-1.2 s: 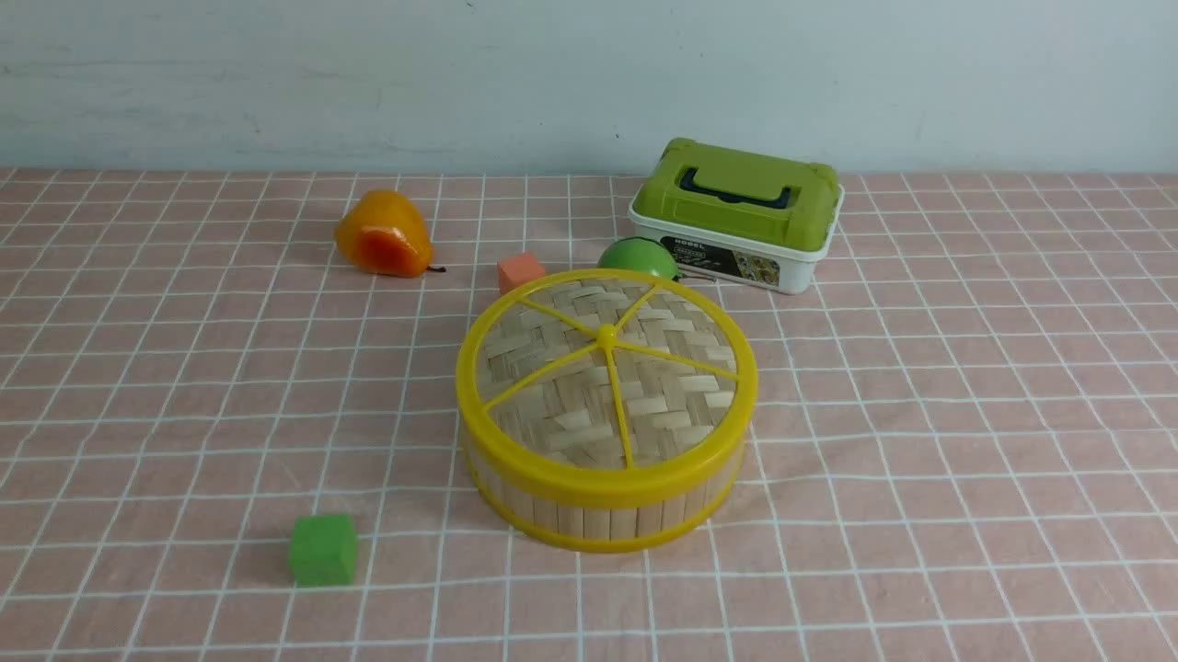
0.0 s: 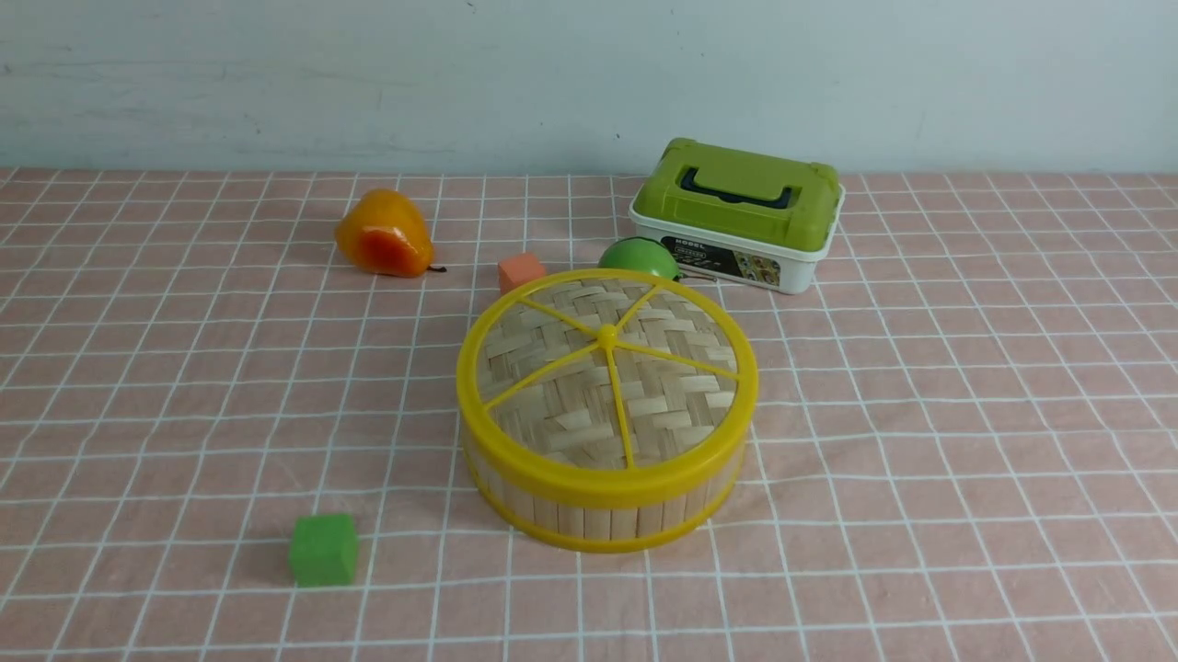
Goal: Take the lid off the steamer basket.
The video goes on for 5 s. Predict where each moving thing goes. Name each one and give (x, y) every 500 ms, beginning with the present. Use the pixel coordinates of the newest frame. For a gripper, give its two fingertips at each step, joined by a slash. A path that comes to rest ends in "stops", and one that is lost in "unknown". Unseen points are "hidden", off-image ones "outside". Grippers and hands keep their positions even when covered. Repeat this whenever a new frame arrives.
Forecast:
yellow-rimmed woven steamer lid: (607, 383) (607, 383) (607, 383) (607, 383) (607, 383) (607, 383) (607, 383) (607, 383) (660, 309) (801, 320) (977, 421)
robot's right gripper: outside outside outside outside (1159, 411)/(1159, 411) (760, 290)/(769, 283) (598, 307)/(648, 277) (589, 346)/(625, 326) (614, 314)/(625, 308) (996, 90)/(1012, 84) (986, 366)/(1000, 365)

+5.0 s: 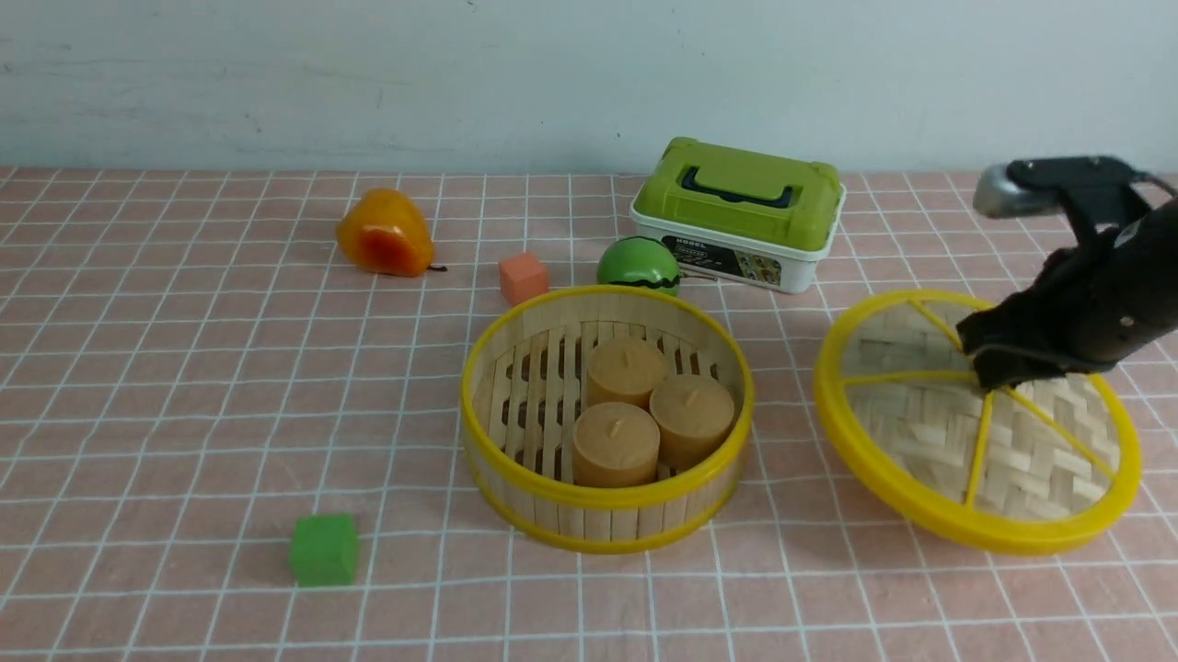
yellow-rimmed woven steamer lid: (977, 421) (945, 450) stops
robot's right gripper: (986, 366)/(1000, 365) (939, 400)/(971, 398) (1119, 190)/(1140, 186) outside outside outside outside outside stops

